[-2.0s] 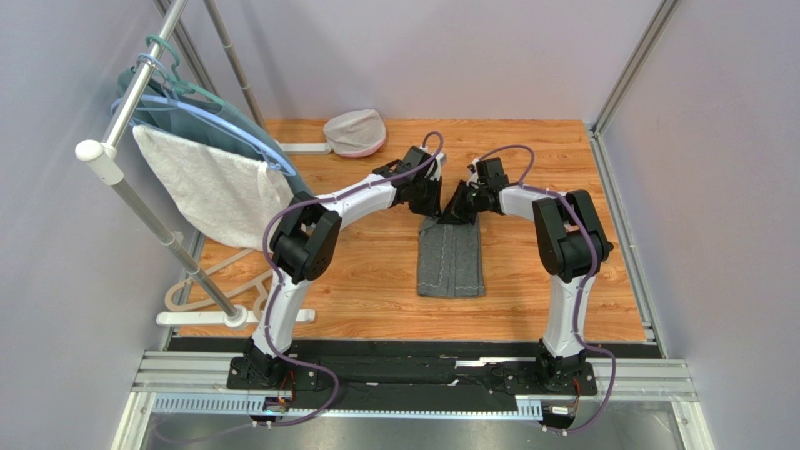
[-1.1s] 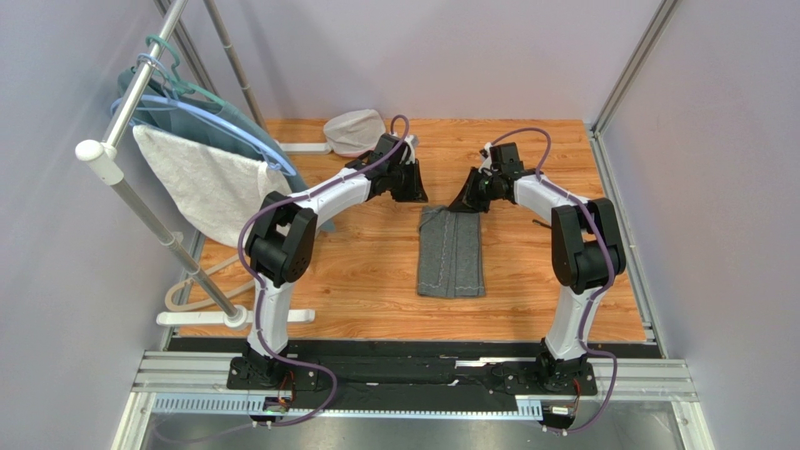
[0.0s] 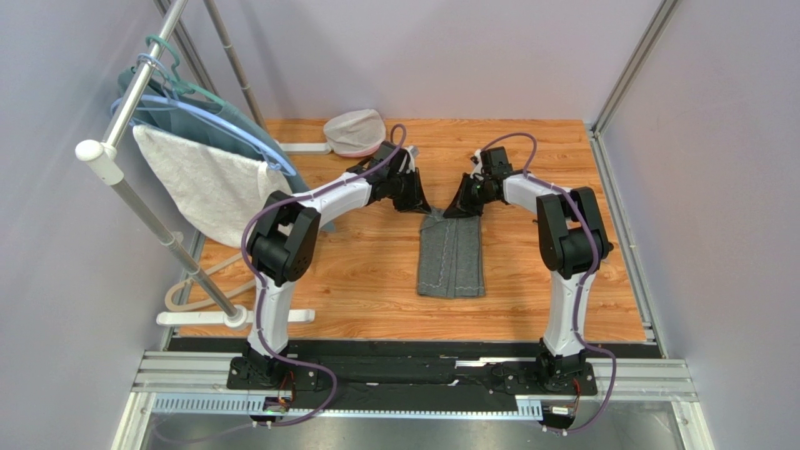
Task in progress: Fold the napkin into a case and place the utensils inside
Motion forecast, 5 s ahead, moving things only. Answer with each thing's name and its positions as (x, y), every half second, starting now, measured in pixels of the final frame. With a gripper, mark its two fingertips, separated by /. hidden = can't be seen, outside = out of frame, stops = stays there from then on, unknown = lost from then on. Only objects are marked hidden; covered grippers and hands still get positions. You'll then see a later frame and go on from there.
robot's left gripper: (431, 211)/(431, 211) (434, 219)/(434, 219) (433, 218)/(433, 218) (447, 213)/(449, 213) (464, 214)/(464, 214) (456, 212)/(456, 212) (448, 209)/(448, 209) (448, 211)/(450, 211) (467, 232)/(479, 235) (473, 247)/(492, 255) (465, 250)/(483, 257)
robot's right gripper: (447, 215)/(447, 215) (446, 211)/(446, 211) (442, 213)/(442, 213) (455, 204)/(463, 207) (472, 229)/(472, 229) (470, 229)/(470, 229) (470, 230)/(470, 230) (468, 230)/(468, 230) (480, 234)/(493, 241) (508, 249)/(528, 267) (506, 245)/(524, 263)

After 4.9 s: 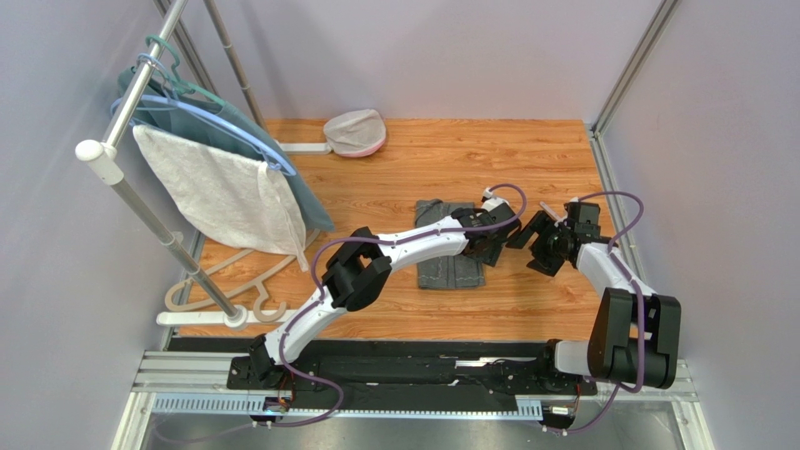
grey cloth napkin: (449, 246) (446, 251) (445, 254) (448, 258) (448, 260) (449, 261) (449, 263) (449, 264) (461, 263) stops
robot's left gripper: (463, 249)/(486, 259) (465, 256)/(467, 257) (463, 258)/(463, 258) (465, 258)/(465, 258) (465, 260)/(465, 260) (468, 261)/(468, 261) (468, 263)/(468, 263) (464, 265)/(469, 266) (445, 254)/(450, 255) (434, 254)/(438, 254) (448, 254)/(451, 253)
robot's right gripper: (508, 245)/(527, 263) (493, 235)/(511, 252) (471, 226)/(486, 241) (459, 224)/(468, 235) (458, 229)/(467, 240) (456, 233)/(461, 240) (455, 237)/(455, 237) (464, 239)/(464, 239) (476, 238)/(476, 238) stops

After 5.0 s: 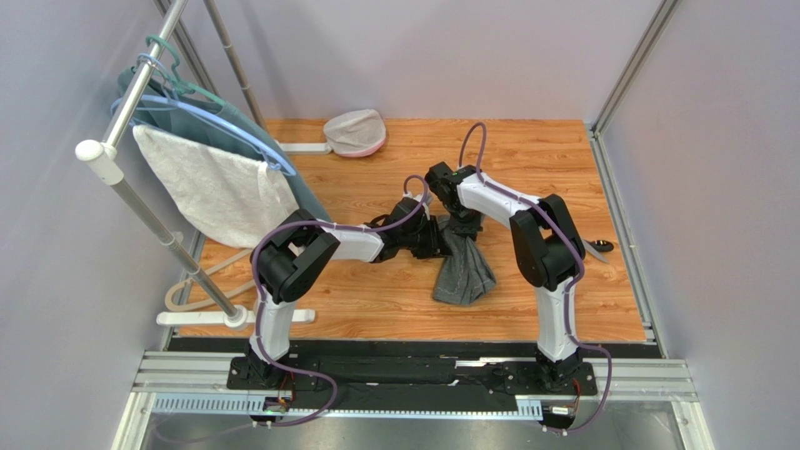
grey cloth napkin: (464, 264) (465, 265) (463, 267) (459, 269) (455, 273) (453, 274) (448, 274) (442, 273) (438, 272) (432, 271) (428, 271)
robot's left gripper: (449, 254)/(451, 254) (449, 256)/(451, 255) (432, 260)/(435, 259) (405, 263)/(408, 263) (394, 264)/(398, 263) (405, 261)/(408, 260) (412, 253)/(415, 252) (406, 248)/(407, 247) (410, 242)/(410, 242) (404, 245)/(404, 245) (417, 227)/(417, 227)
robot's right gripper: (474, 238)/(475, 238) (464, 233)/(464, 233) (471, 237)/(471, 237) (460, 237)/(460, 237) (450, 245)/(460, 245) (445, 251)/(455, 251) (438, 251)/(443, 251) (430, 254)/(438, 255) (420, 248)/(428, 249) (412, 251)/(420, 253) (415, 252)/(417, 253)

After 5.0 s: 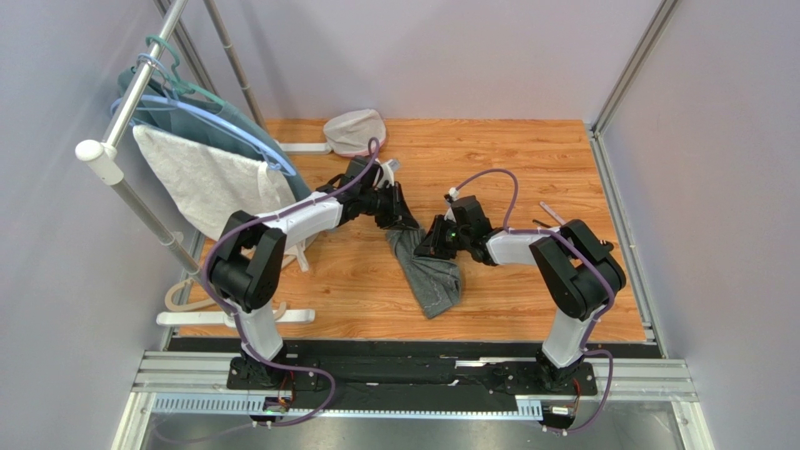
robot's left gripper: (419, 228)/(419, 228) (420, 231)/(420, 231) (406, 236)/(406, 236) (404, 239)/(404, 239) (405, 239)/(405, 239) (410, 228)/(412, 228) (394, 241)/(394, 241) stops
robot's right gripper: (415, 252)/(417, 253) (414, 252)/(418, 254) (427, 243)/(438, 249) (437, 261)/(441, 264) (428, 292)/(431, 294) (433, 297)/(437, 298) (430, 277)/(444, 277) (406, 257)/(425, 252) (406, 254)/(419, 249) (417, 250)/(418, 250) (424, 244)/(424, 244)

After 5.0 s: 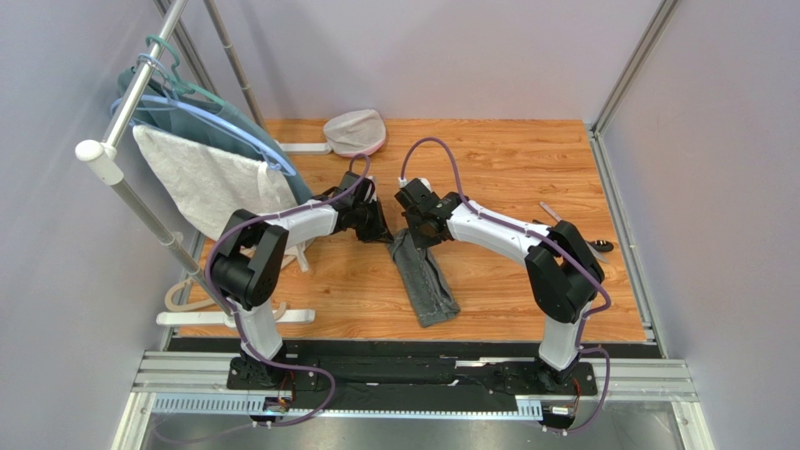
robot's left gripper: (392, 240)/(392, 240) (410, 243)/(410, 243) (414, 250)/(414, 250) (413, 249)/(413, 249) (399, 241)/(399, 241) (399, 248)/(399, 248) (401, 248)/(401, 248) (393, 244)/(406, 244) (397, 265)/(417, 267) (407, 264)/(408, 264) (399, 267)/(399, 267)
robot's right gripper: (425, 244)/(425, 244) (426, 246)/(426, 246) (420, 245)/(420, 245) (419, 252)/(419, 252) (420, 249)/(420, 249) (417, 248)/(417, 248) (413, 248)/(413, 248) (410, 245)/(416, 251) (403, 241)/(415, 252) (397, 239)/(417, 251) (403, 236)/(427, 243)

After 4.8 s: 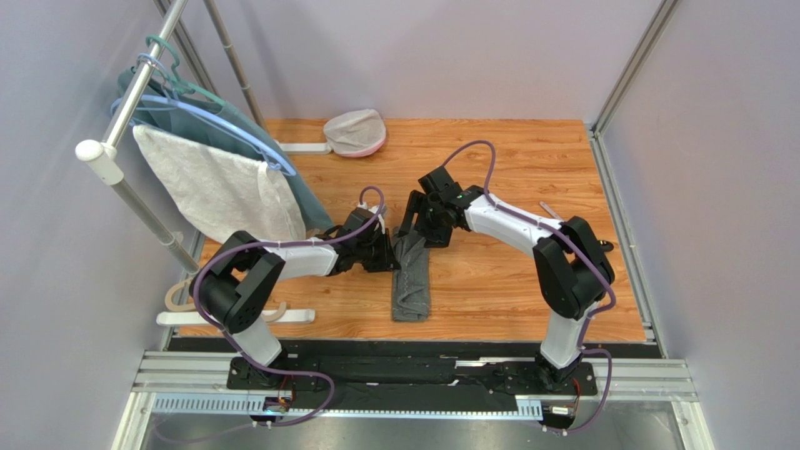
robot's left gripper: (399, 267)/(399, 267) (399, 267)/(399, 267) (399, 266)/(399, 266) (399, 265)/(399, 265) (399, 266)/(399, 266) (399, 266)/(399, 266) (395, 267)/(399, 266) (387, 234)/(395, 234) stops
robot's right gripper: (400, 236)/(425, 245) (405, 240)/(425, 244) (406, 240)/(407, 240) (396, 236)/(405, 236) (393, 232)/(402, 232) (397, 234)/(403, 233) (403, 232)/(403, 232) (412, 227)/(412, 227) (406, 228)/(406, 228) stops

